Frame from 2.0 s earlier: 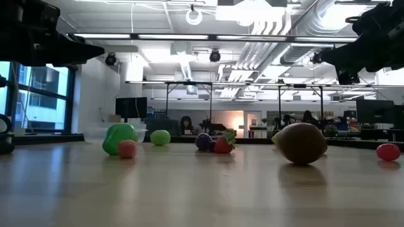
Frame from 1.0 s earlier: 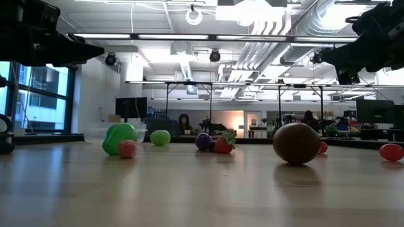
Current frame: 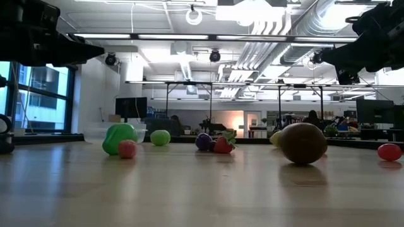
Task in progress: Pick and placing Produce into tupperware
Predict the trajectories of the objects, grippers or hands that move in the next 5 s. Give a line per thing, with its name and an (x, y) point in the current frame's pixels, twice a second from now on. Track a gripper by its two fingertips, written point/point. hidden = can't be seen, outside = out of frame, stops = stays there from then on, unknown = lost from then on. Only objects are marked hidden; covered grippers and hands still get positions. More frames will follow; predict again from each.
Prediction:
clear plastic container: (115, 133) (115, 133) (115, 133) (115, 133) (115, 133) (115, 133) (120, 133) (130, 133) (139, 134) (147, 135) (152, 135)
light green apple: (160, 137) (160, 137) (160, 137) (160, 137) (160, 137) (160, 137) (165, 138) (173, 138) (181, 138) stops
robot's left gripper: (105, 52)/(105, 52) (105, 43)/(105, 43) (107, 27)/(107, 27) (115, 36)/(115, 36) (141, 91)/(141, 91) (134, 129)/(134, 129) (137, 136)/(137, 136) (140, 136)/(140, 136) (149, 135)/(149, 135) (170, 126)/(170, 126) (171, 132)/(171, 132)
robot's right gripper: (321, 59)/(321, 59) (320, 44)/(320, 44) (315, 42)/(315, 42) (316, 20)/(316, 20) (303, 38)/(303, 38) (299, 69)/(299, 70) (298, 84)/(298, 84) (303, 89)/(303, 89) (307, 91)/(307, 91) stops

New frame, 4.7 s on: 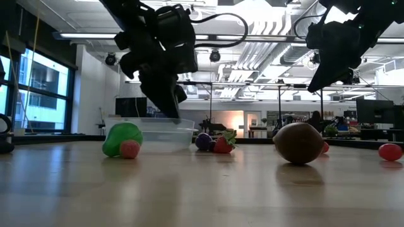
clear plastic container: (150, 135) (154, 135) (158, 135) stops
green bell pepper: (122, 139) (120, 140) (117, 140) stops
robot's left gripper: (177, 123)/(177, 123) (172, 139)/(172, 139) (186, 132)/(186, 132) (195, 131)/(195, 131) (200, 130)/(200, 130) (180, 87)/(180, 87) (145, 71)/(145, 71) (139, 82)/(139, 82) (145, 67)/(145, 67) (147, 66)/(147, 66) (141, 74)/(140, 74)
robot's right gripper: (309, 92)/(309, 92) (310, 92)/(310, 92) (310, 92)/(310, 92) (310, 92)/(310, 92) (309, 92)/(309, 92) (305, 88)/(305, 88) (300, 84)/(300, 84) (290, 84)/(290, 84) (288, 82)/(291, 85) (291, 92)/(294, 94) (282, 124)/(285, 125)

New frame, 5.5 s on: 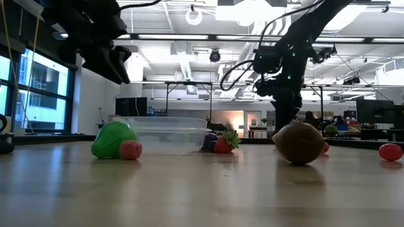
yellow pear: (283, 139) hidden hidden hidden hidden hidden hidden hidden (272, 116) (240, 84) (201, 80)
robot's left gripper: (128, 83)/(121, 84) (124, 87)/(116, 87) stops
robot's right gripper: (277, 131)/(280, 132) (281, 139)/(285, 139) (290, 140)/(297, 140) (291, 141)/(299, 140) (288, 140)/(300, 141) (288, 141)/(303, 141) (286, 151)/(300, 150) (286, 150)/(298, 150) (271, 132)/(281, 135) (226, 59)/(229, 70) (183, 72)/(184, 80)

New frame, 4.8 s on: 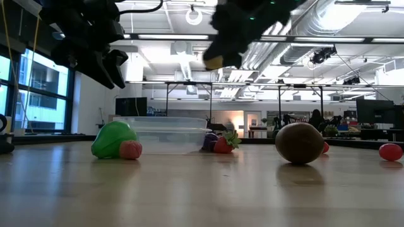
clear plastic container: (160, 135) (160, 135) (170, 136) stops
yellow pear: (215, 61) (181, 108) (194, 136) (195, 136) (197, 137) (200, 137) stops
robot's right gripper: (202, 59)/(203, 69) (174, 118)/(175, 122) (191, 145)/(191, 146) (192, 146)/(191, 146) (193, 145)/(192, 145) (201, 102)/(202, 104) (224, 78)/(233, 80) (253, 99)/(270, 102) (264, 120)/(282, 119) (270, 137)/(288, 136) (270, 140)/(289, 141)

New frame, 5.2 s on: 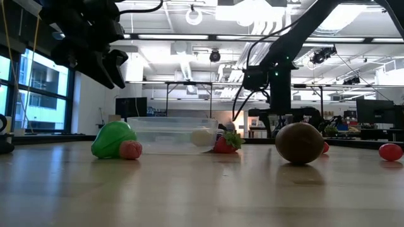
red fruit with green stem: hidden hidden hidden hidden (266, 127) (231, 79) (203, 82) (193, 112) (192, 132) (191, 137) (190, 139)
robot's right gripper: (271, 140)/(289, 140) (273, 144)/(290, 144) (273, 144)/(288, 144) (273, 143)/(283, 144) (263, 132)/(273, 133) (222, 72)/(227, 78) (196, 77)/(199, 82) (188, 116)/(190, 119) (188, 136)/(189, 135) (186, 137)/(188, 136) (184, 127)/(186, 127)

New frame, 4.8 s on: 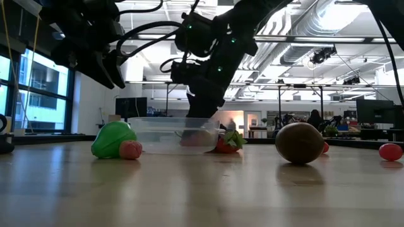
robot's right gripper: (185, 137)/(187, 136) (193, 100)/(198, 101) (264, 92)/(277, 92) (291, 128)/(305, 127) (296, 140)/(310, 140) (294, 146)/(308, 145) (296, 147)/(310, 146) (300, 146)/(308, 146) (299, 146)/(304, 146) (266, 110)/(270, 112) (218, 63)/(220, 67)

